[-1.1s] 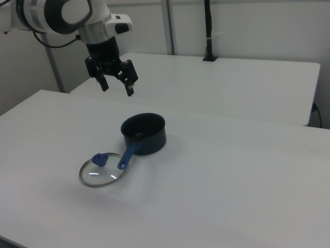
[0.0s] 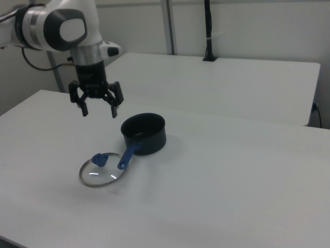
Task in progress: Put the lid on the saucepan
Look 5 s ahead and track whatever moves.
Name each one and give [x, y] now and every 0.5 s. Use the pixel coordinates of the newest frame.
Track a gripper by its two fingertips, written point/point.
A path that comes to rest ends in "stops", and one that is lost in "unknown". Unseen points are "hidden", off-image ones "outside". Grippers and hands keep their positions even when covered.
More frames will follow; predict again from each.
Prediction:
glass lid with blue knob: [103, 169] [103, 169] [103, 169] [102, 167] [99, 157] [96, 146] [107, 136] [126, 127] [140, 120] stops
gripper: [115, 116]/[88, 115] [101, 143]/[79, 140] [110, 155]/[90, 152] [110, 161]/[90, 160] [108, 161]/[94, 160] [102, 145]/[86, 145] [118, 116]/[102, 115] [147, 110]/[133, 107] [146, 116]/[133, 113] [146, 117]/[132, 113] [146, 98]/[128, 93]

